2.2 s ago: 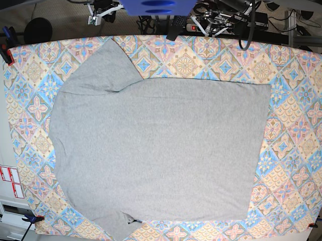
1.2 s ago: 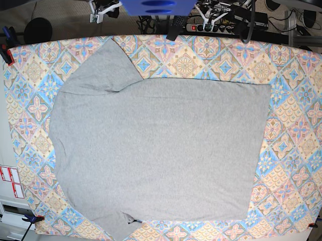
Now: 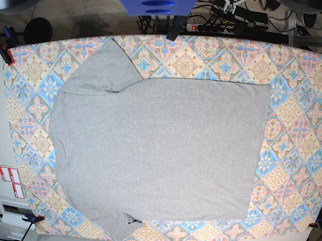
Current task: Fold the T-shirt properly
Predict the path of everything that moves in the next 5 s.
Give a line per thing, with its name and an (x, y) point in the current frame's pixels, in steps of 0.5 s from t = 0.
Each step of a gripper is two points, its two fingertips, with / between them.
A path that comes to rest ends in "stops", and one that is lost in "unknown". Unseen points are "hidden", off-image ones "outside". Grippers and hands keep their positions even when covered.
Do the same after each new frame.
robot's left gripper: outside (226, 10)/(226, 9) (221, 19)/(220, 19) (220, 23)/(220, 23) (224, 30)/(224, 30) (228, 43)/(227, 42) (233, 59)/(232, 59) (257, 76)/(253, 77) (252, 82)/(246, 88) (253, 86)/(247, 93) (241, 94)/(241, 95)
robot's right gripper: outside outside (82, 8)/(80, 8) (60, 20)/(59, 20) (74, 34)/(73, 34) (77, 52)/(75, 52) (79, 55)/(76, 56) (86, 57)/(84, 58) (85, 61)/(83, 61) (85, 65)/(83, 65) (85, 61)/(83, 62)

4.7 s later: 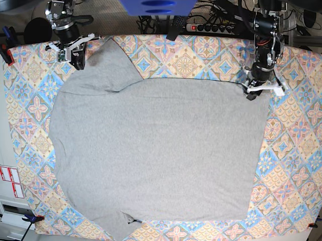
grey T-shirt: (154, 145) (154, 145) (154, 144) (154, 143) (154, 142) (155, 135) (155, 127) (154, 125) (154, 143) (153, 147) (153, 148)
robot's left gripper: (249, 92)/(244, 98) (241, 91)/(241, 92) (241, 87)/(241, 87) (241, 86)/(241, 87) (241, 86)/(241, 86) (243, 73)/(243, 74) (244, 53)/(243, 53) (248, 70)/(247, 70) (252, 114)/(252, 114) (251, 133)/(250, 133) (240, 142)/(239, 143)
robot's right gripper: (85, 63)/(83, 64) (85, 62)/(82, 62) (86, 78)/(77, 77) (85, 69)/(76, 67) (101, 72)/(93, 70) (88, 61)/(88, 61) (76, 46)/(76, 46) (70, 57)/(69, 57) (70, 113)/(70, 113) (80, 120)/(80, 120) (75, 126)/(74, 125)

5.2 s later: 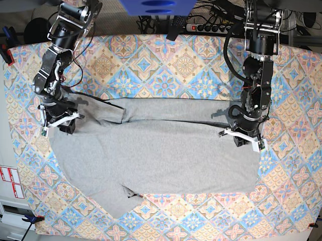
grey T-shirt: (152, 148) (152, 148) (152, 148) (152, 148) (152, 147) (152, 147) (152, 146) (151, 144) (151, 136) (153, 117) (154, 106)
robot's left gripper: (238, 140)/(237, 141) (255, 107)/(247, 112) (252, 105)/(245, 110) (246, 111)/(244, 112) (244, 107)/(244, 108) (244, 107)/(244, 108) (244, 107)/(244, 108) (245, 103)/(244, 103) (248, 90)/(247, 91) (257, 76)/(256, 76) (256, 61)/(255, 61)
robot's right gripper: (75, 127)/(70, 126) (69, 106)/(62, 105) (70, 102)/(62, 101) (70, 99)/(63, 98) (68, 91)/(61, 89) (72, 87)/(65, 83) (79, 100)/(73, 94) (71, 101)/(69, 98) (63, 89)/(62, 88) (60, 63)/(59, 62) (61, 51)/(60, 50)

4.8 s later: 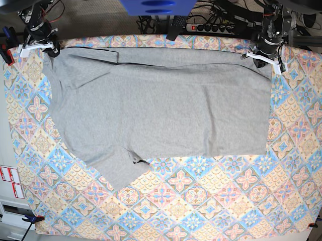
robot's left gripper: (256, 64)/(256, 64) (256, 58)/(255, 58) (270, 62)/(260, 66) (281, 101)/(272, 107) (285, 121)/(277, 128) (279, 130)/(270, 136) (272, 125)/(263, 131) (257, 130)/(254, 131) (254, 131)/(254, 132) (255, 128)/(254, 128) (257, 118)/(256, 118)
robot's right gripper: (61, 52)/(60, 51) (57, 53)/(54, 49) (47, 50)/(43, 45) (37, 80)/(33, 76) (62, 112)/(55, 110) (71, 126)/(63, 125) (73, 125)/(65, 124) (74, 126)/(66, 124) (82, 127)/(75, 127) (69, 135)/(61, 136) (76, 128)/(66, 131)

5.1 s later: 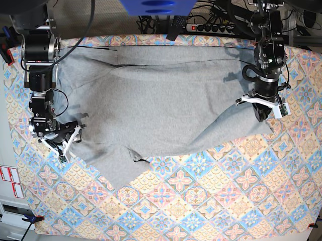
grey T-shirt: (151, 102) (151, 102) (150, 101) (150, 101) (150, 100) (149, 94) (147, 87) (146, 82) stops
robot's left gripper: (257, 118)/(257, 118) (257, 116)/(256, 117) (257, 116)/(256, 117) (257, 116)/(256, 117) (257, 116)/(256, 117) (270, 109)/(269, 109) (271, 93)/(270, 94) (264, 87)/(264, 87) (254, 83)/(252, 83) (260, 79)/(248, 82) (256, 86)/(245, 88)
robot's right gripper: (78, 133)/(66, 136) (72, 129)/(61, 130) (67, 131)/(56, 131) (72, 128)/(63, 129) (68, 130)/(67, 130) (56, 122)/(55, 122) (43, 111)/(43, 111) (46, 98)/(45, 98) (47, 96)/(39, 98) (67, 127)/(59, 129) (89, 126)/(79, 130)

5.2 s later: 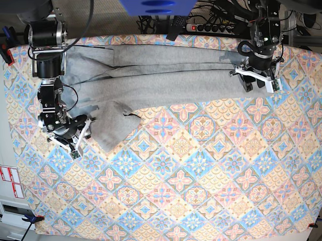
grey T-shirt: (146, 81) (146, 81) (146, 81) (147, 80) (148, 78) (150, 76) stops
robot's left gripper: (254, 85)/(244, 88) (254, 85)/(243, 88) (254, 86)/(243, 88) (254, 86)/(243, 89) (253, 82)/(243, 86) (254, 86)/(244, 89) (255, 90)/(245, 93) (266, 85)/(256, 87) (277, 80)/(261, 81) (271, 75)/(255, 75) (260, 76)/(244, 77)
robot's right gripper: (87, 130)/(77, 133) (89, 122)/(79, 125) (86, 123)/(85, 123) (90, 116)/(90, 116) (77, 94)/(76, 94) (79, 73)/(78, 74) (77, 54)/(76, 54) (86, 78)/(79, 79) (98, 83)/(91, 85) stops

